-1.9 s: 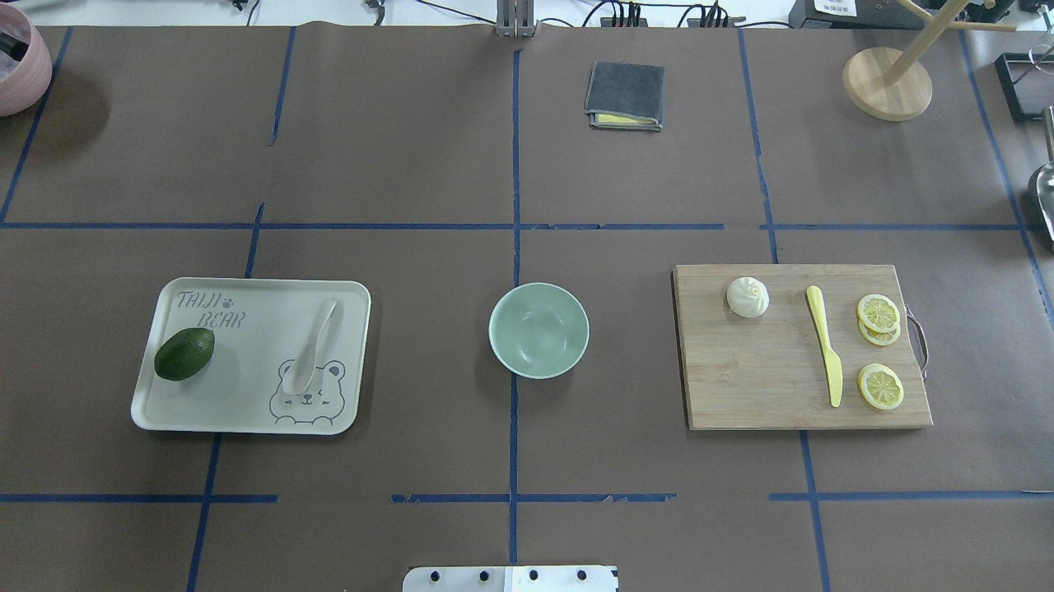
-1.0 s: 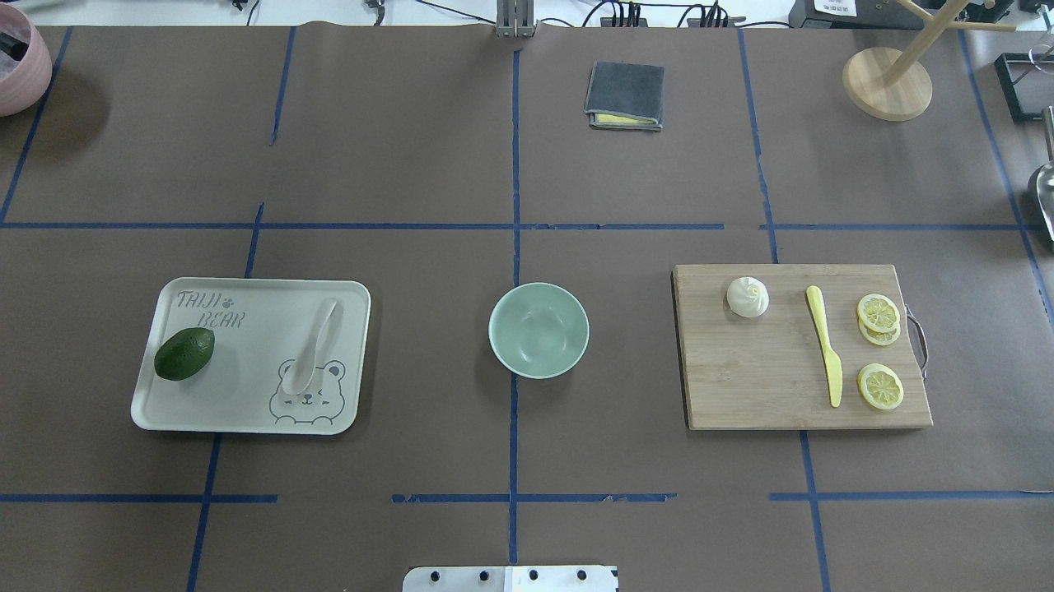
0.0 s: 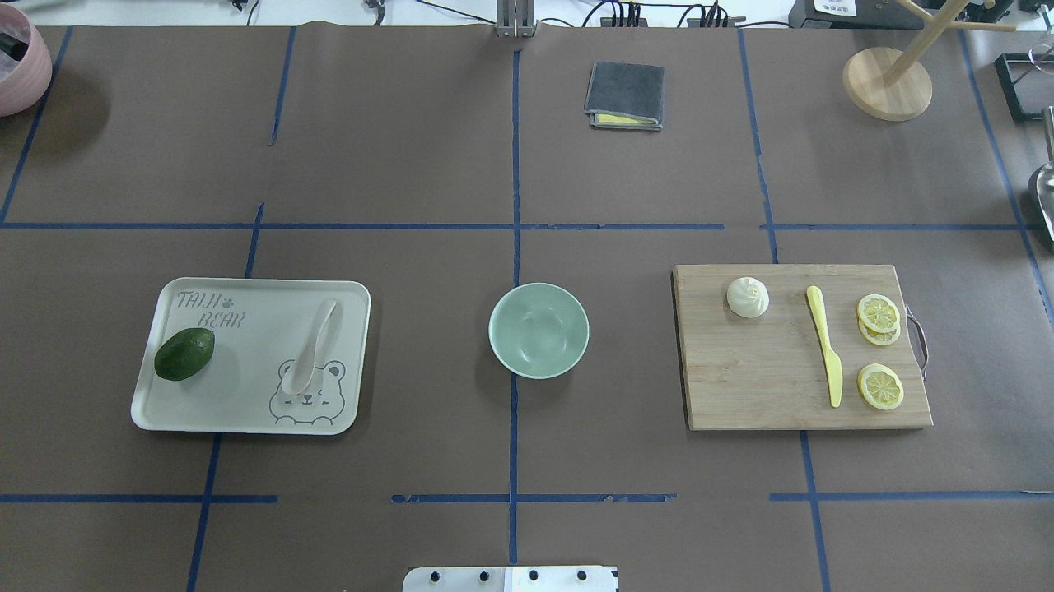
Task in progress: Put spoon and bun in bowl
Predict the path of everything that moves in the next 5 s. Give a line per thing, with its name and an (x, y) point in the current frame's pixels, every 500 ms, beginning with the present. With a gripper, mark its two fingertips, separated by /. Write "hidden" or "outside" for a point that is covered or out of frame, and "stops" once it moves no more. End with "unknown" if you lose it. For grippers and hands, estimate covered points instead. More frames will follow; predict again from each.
white ceramic spoon: (310, 349) (310, 349) (310, 349) (310, 349) (310, 349) (309, 349) (311, 350) (341, 345) (445, 320) (521, 306) (529, 311)
robot's left gripper: outside (56, 233)/(100, 249) (183, 263)/(235, 273) (267, 289)/(323, 304) (285, 298)/(331, 311) (299, 316)/(338, 328) (316, 330)/(326, 333) (345, 322)/(355, 325) (457, 296)/(468, 297) (531, 277)/(541, 276) (525, 271)/(552, 270)
robot's right gripper: outside outside outside outside outside (1049, 267)/outside (1045, 267)/outside (1044, 267)/outside (1042, 264)/outside stops

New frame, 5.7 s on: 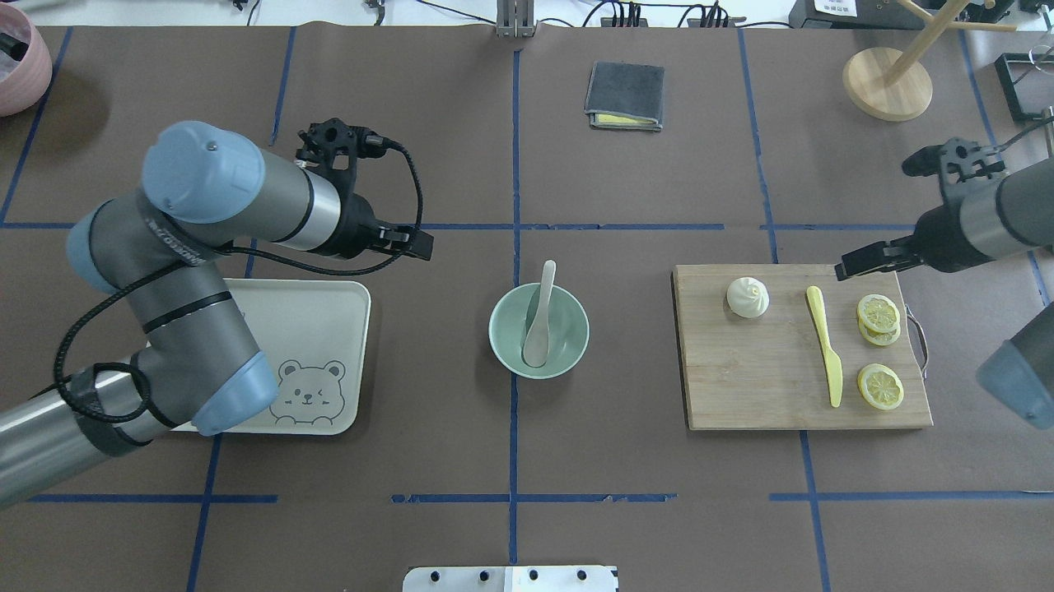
white steamed bun: (748, 296) (748, 296) (748, 296) (739, 293) (724, 287) (615, 297) (552, 330) (544, 341) stops
robot's left gripper: (383, 244)/(429, 252) (330, 248)/(377, 258) (327, 247)/(376, 258) (328, 247)/(376, 258) (318, 242)/(367, 253) (279, 248)/(329, 259) (277, 248)/(327, 259) (258, 256)/(308, 268) (150, 233)/(198, 256) outside outside
robot's right gripper: (842, 271)/(896, 263) (725, 290)/(782, 290) (725, 297)/(779, 298) (737, 299)/(768, 299) (720, 290)/(738, 290) (601, 292)/(629, 298) (521, 324)/(557, 335) (538, 311)/(599, 331) (719, 285)/(783, 293) (914, 238)/(977, 230) outside

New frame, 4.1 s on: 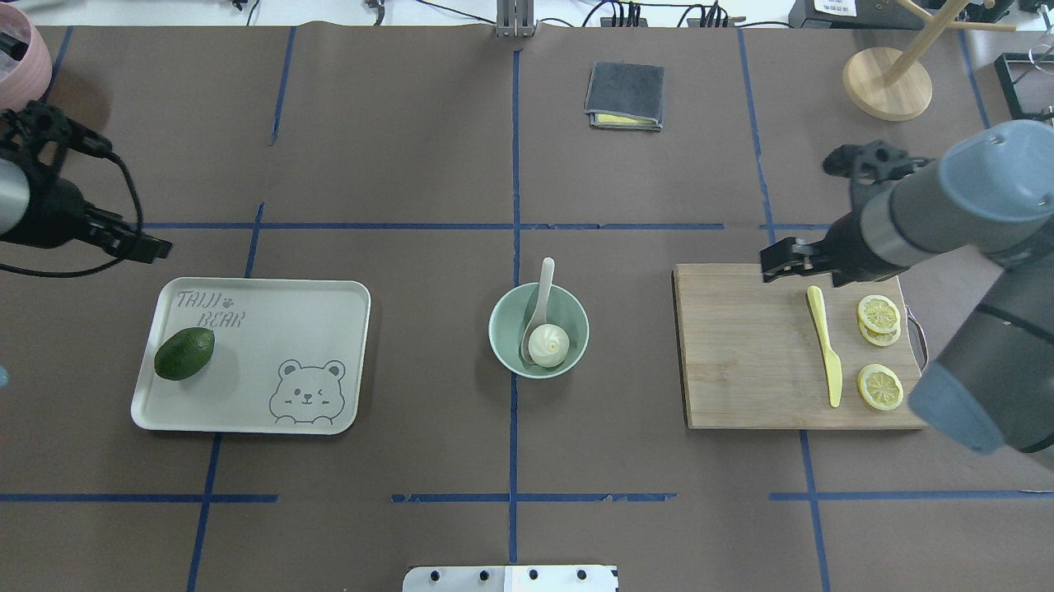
robot's left gripper: (122, 225)/(169, 250) outside outside outside outside outside outside outside outside outside outside
robot's right gripper: (756, 277)/(820, 282) (946, 231)/(1007, 221) outside outside outside outside outside outside outside outside outside

